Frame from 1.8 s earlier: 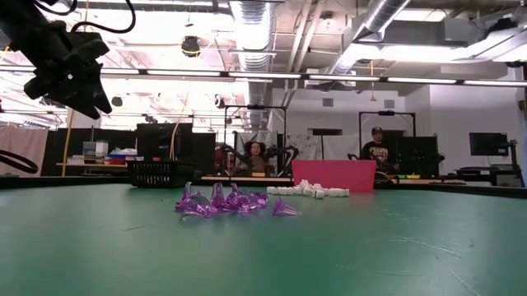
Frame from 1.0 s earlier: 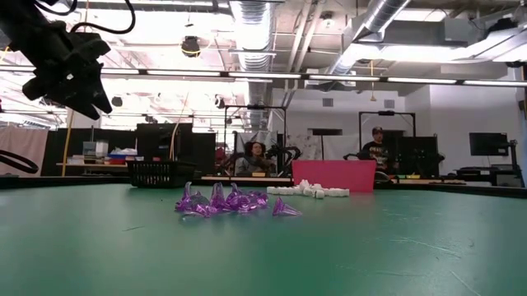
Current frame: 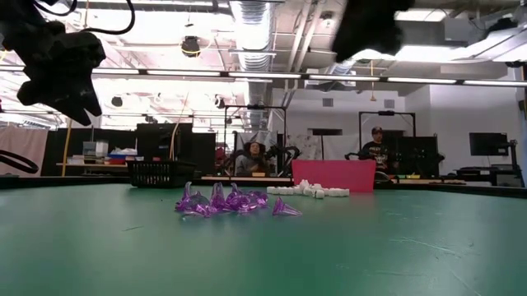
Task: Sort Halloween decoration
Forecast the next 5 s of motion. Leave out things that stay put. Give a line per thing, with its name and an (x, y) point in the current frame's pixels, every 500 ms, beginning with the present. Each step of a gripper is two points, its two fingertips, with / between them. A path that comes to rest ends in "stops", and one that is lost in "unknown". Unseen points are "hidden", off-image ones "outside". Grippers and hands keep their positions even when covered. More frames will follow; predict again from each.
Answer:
robot's right gripper: (332, 50)/(336, 62) (247, 94)/(252, 105) (239, 173)/(246, 178) (237, 177)/(242, 180) (242, 181)/(246, 184) (241, 181)/(246, 183) (240, 180)/(244, 182) (235, 176)/(239, 178) (240, 184)/(242, 186) (240, 197)/(242, 196) (241, 197)/(243, 197)

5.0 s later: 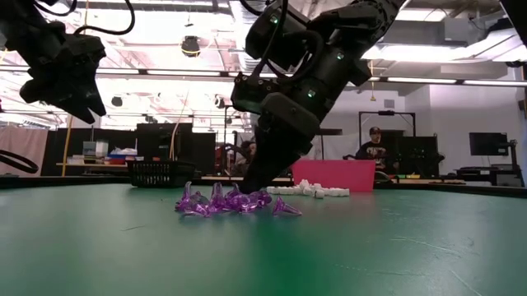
translucent purple plastic decoration: (248, 197) (246, 196) (273, 171) (299, 146) (448, 48) hidden hidden hidden hidden hidden hidden
robot's right gripper: (241, 197)/(243, 197) (241, 195)/(241, 195) (233, 173)/(233, 173) (270, 151)/(270, 151) (438, 49)/(438, 50) outside outside outside outside outside outside

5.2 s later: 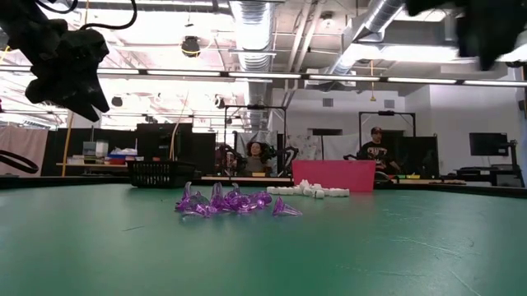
robot's right gripper: (491, 47)/(488, 69) (360, 52)/(364, 68) (322, 40)/(326, 56) (320, 37)/(323, 54) (284, 32)/(287, 48) (270, 56)/(275, 72) (264, 49)/(269, 66) (263, 50)/(269, 67) stops

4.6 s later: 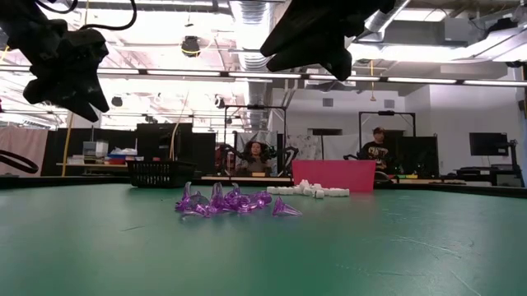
translucent purple plastic decoration: (285, 208) (285, 208) (285, 208) (285, 208) (285, 208) (285, 208) (283, 208) (274, 208) (266, 208) stops
robot's left gripper: (96, 121)/(106, 112) (96, 121)/(106, 112) (96, 121)/(106, 112) (96, 121)/(106, 112) (96, 121)/(106, 112) (106, 114)/(116, 108) (112, 111)/(124, 105) (144, 75)/(148, 63) (128, 28)/(127, 9) (124, 38)/(124, 19) (123, 41)/(123, 23)
robot's right gripper: (262, 53)/(269, 69) (262, 53)/(269, 69) (262, 53)/(269, 69) (263, 54)/(268, 69) (288, 124)/(287, 132) (289, 190)/(286, 191) (293, 198)/(289, 196) (288, 232)/(283, 222) (291, 230)/(290, 228) (306, 208)/(306, 208) (257, 184)/(253, 182)

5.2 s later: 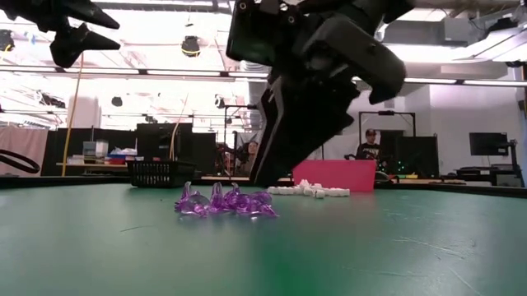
translucent purple plastic decoration: (263, 209) (271, 208) (279, 206) (346, 148) hidden hidden hidden hidden hidden hidden hidden
robot's left gripper: (121, 47)/(121, 29) (120, 50)/(120, 32) (120, 50)/(120, 33) (120, 50)/(120, 33) (118, 53)/(120, 34) (118, 55)/(121, 35) (103, 75)/(107, 57) (101, 81)/(106, 65) (100, 88)/(105, 73) (100, 94)/(105, 80) (100, 94)/(106, 80)
robot's right gripper: (259, 185)/(254, 182) (263, 204)/(255, 200) (272, 206)/(270, 205) (321, 145)/(321, 145) outside outside outside (345, 81)/(348, 92) (256, 169)/(259, 170) (256, 201)/(259, 198) (260, 202)/(260, 202)

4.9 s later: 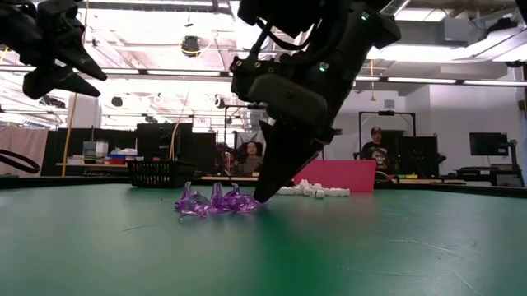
translucent purple plastic decoration: (259, 199) (258, 199) (258, 198) (258, 198) (258, 198) (258, 198) (258, 198) (267, 199) (277, 200) stops
robot's right gripper: (259, 202)/(260, 202) (258, 175)/(259, 175) (275, 155)/(276, 156) (248, 167)/(253, 166) (243, 165)/(248, 164) (241, 174)/(245, 171) (245, 185)/(249, 182) (249, 208)/(252, 202) (255, 206)/(255, 205) (274, 170)/(274, 170) (290, 183)/(289, 178)

